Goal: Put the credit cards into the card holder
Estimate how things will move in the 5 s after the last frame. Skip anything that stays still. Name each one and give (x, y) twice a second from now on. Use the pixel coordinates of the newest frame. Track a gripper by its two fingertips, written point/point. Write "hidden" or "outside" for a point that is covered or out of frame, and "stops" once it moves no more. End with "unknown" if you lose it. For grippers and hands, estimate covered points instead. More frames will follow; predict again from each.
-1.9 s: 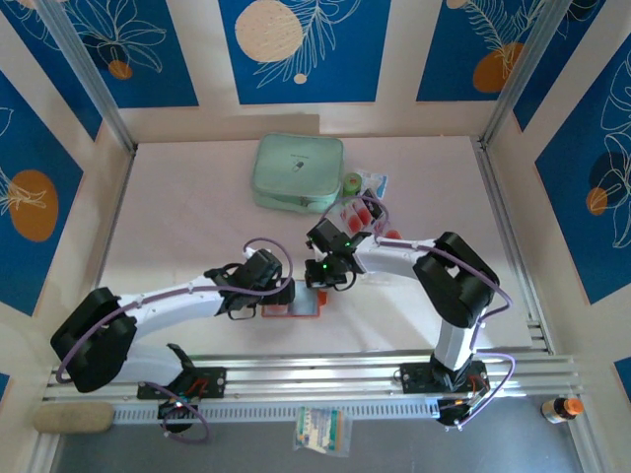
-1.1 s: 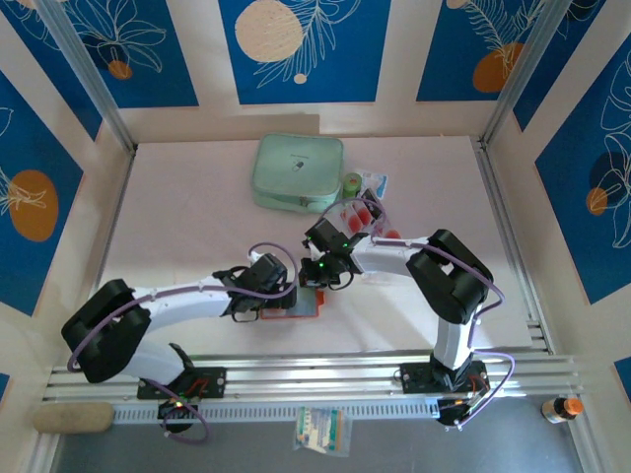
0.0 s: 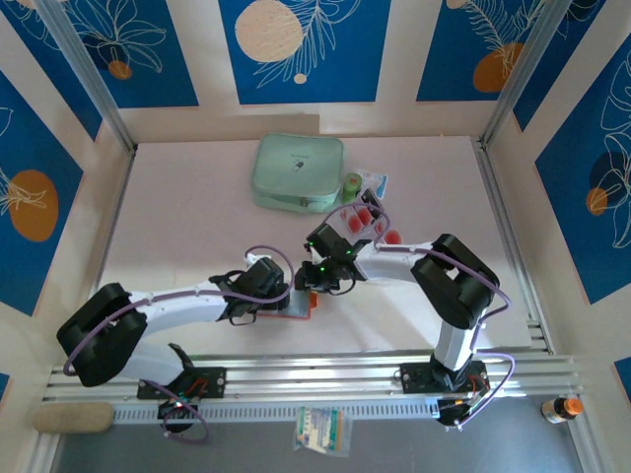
robot's left gripper: (255, 293)/(282, 294) (255, 293)/(282, 294) (241, 284)/(273, 283) (232, 283)/(265, 281) (235, 287)/(267, 286) (237, 293)/(269, 292) (239, 292)/(271, 291) (240, 291)/(273, 290) (241, 288)/(275, 288) (243, 283)/(277, 282) (243, 282)/(277, 281)
robot's right gripper: (299, 287)/(306, 287) (294, 285)/(300, 285) (280, 275)/(295, 279) (256, 277)/(271, 280) (257, 276)/(272, 280) (285, 270)/(301, 274) (313, 295)/(330, 293) (335, 290)/(335, 290) (342, 277)/(349, 277) (319, 299)/(333, 298) (330, 293)/(330, 293)

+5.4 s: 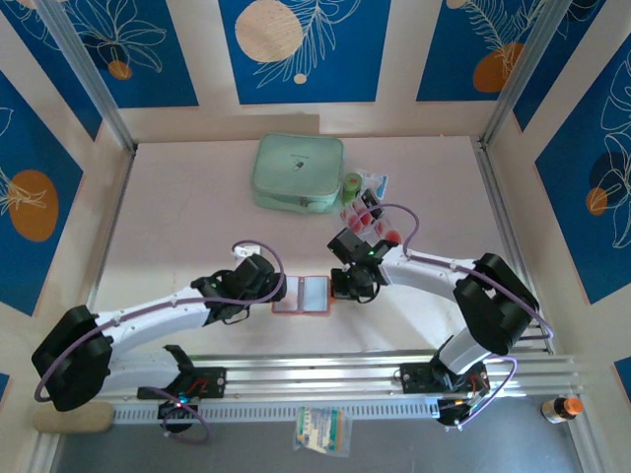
white credit card with red circles: (351, 218) hidden (351, 218) (351, 218) (350, 216) (348, 214) (347, 213) (336, 225) (321, 271) (313, 281) (308, 280)
robot's right gripper: (341, 294)/(341, 294) (338, 241)/(352, 243) (347, 210)/(358, 208) (350, 209)/(359, 206) (352, 214)/(360, 210) (354, 213)/(354, 213) (350, 209)/(350, 209) (343, 207)/(343, 207) (332, 271)/(332, 271) (316, 276)/(316, 276) (317, 274)/(317, 274)

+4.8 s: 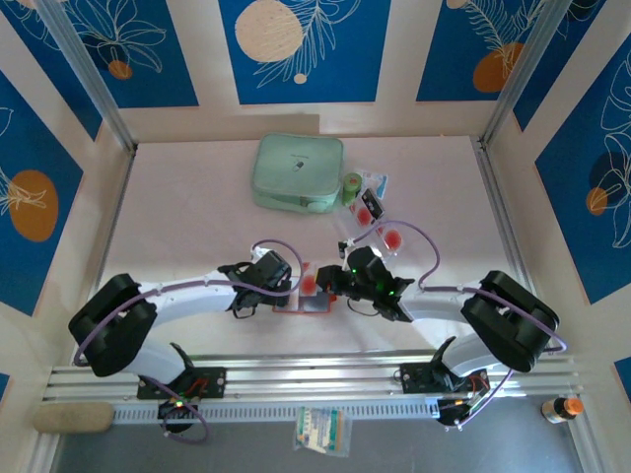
white credit card with red circles: (309, 280) (307, 280) (305, 281) (303, 282) (302, 284) (303, 289) (303, 292) (301, 295) (299, 299) stops
robot's right gripper: (317, 274)/(317, 274) (316, 276)/(316, 276) (314, 276)/(314, 276) (312, 276)/(312, 276) (311, 279)/(311, 279) (314, 286)/(314, 286) (315, 286)/(315, 286) (311, 289)/(311, 289) stops

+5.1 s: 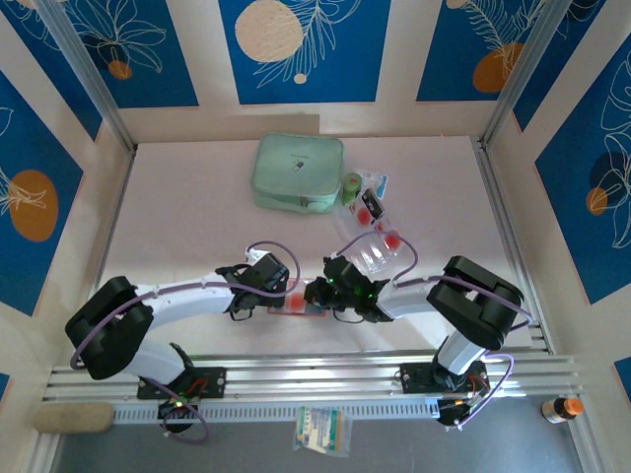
white credit card with red circles: (294, 300) (288, 298) (286, 298) (286, 298) (282, 298) stops
robot's left gripper: (241, 286)/(275, 291) (239, 285)/(274, 290) (221, 286)/(257, 285) (219, 296)/(254, 295) stops
robot's right gripper: (307, 293)/(307, 293) (296, 291)/(301, 292) (299, 283)/(301, 283) (294, 288)/(294, 288) (283, 292)/(283, 292) (291, 289)/(291, 289) (295, 296)/(295, 296) (291, 298)/(291, 298) (298, 296)/(298, 296) (294, 293)/(294, 293) (295, 299)/(295, 299)

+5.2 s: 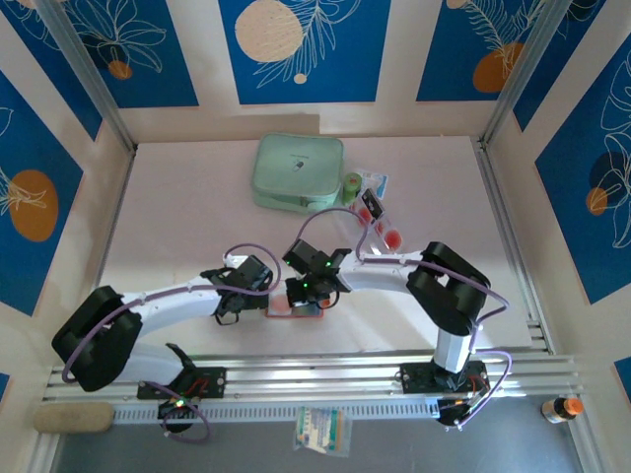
robot's left gripper: (221, 296)/(257, 294) (222, 296)/(257, 294) (226, 286)/(261, 282) (240, 283)/(273, 279) (253, 284)/(285, 280) (252, 284)/(284, 279) (254, 283)/(285, 278) (255, 285)/(286, 280) (259, 285)/(290, 280) (253, 284)/(285, 279) (253, 286)/(285, 282)
robot's right gripper: (294, 300)/(294, 300) (291, 301)/(291, 301) (306, 297)/(306, 297) (313, 297)/(313, 297) (319, 298)/(319, 298) (313, 297)/(313, 297) (322, 298)/(329, 297) (323, 299)/(335, 299) (323, 293)/(323, 293) stops

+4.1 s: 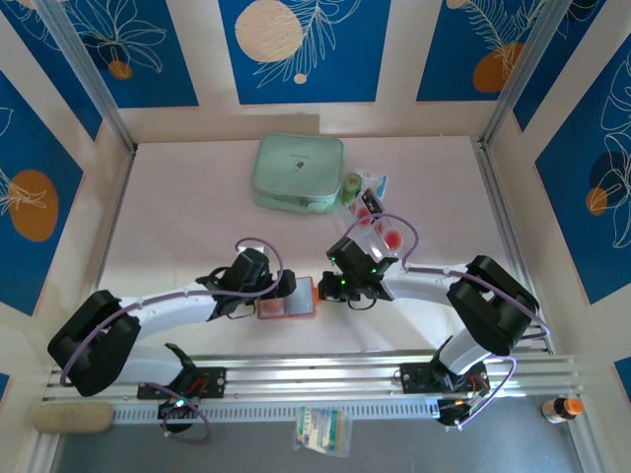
orange card holder: (286, 298) (285, 298) (285, 299) (287, 297) (291, 294) (297, 291) stops
robot's left gripper: (258, 285)/(289, 280) (253, 285)/(284, 280) (254, 286)/(285, 282) (259, 283)/(290, 279) (274, 267)/(300, 260) (293, 273)/(318, 267) (295, 282)/(322, 276) (294, 270)/(322, 264) (251, 249)/(278, 236) (241, 282)/(273, 273) (257, 289)/(290, 289)
robot's right gripper: (322, 292)/(323, 292) (322, 293)/(322, 293) (322, 294)/(322, 294) (321, 295)/(321, 295) (320, 294)/(320, 294) (317, 276)/(325, 278) (338, 261)/(346, 263) (341, 268)/(347, 270) (289, 273)/(292, 273) (298, 276)/(298, 276) (306, 283)/(306, 283)

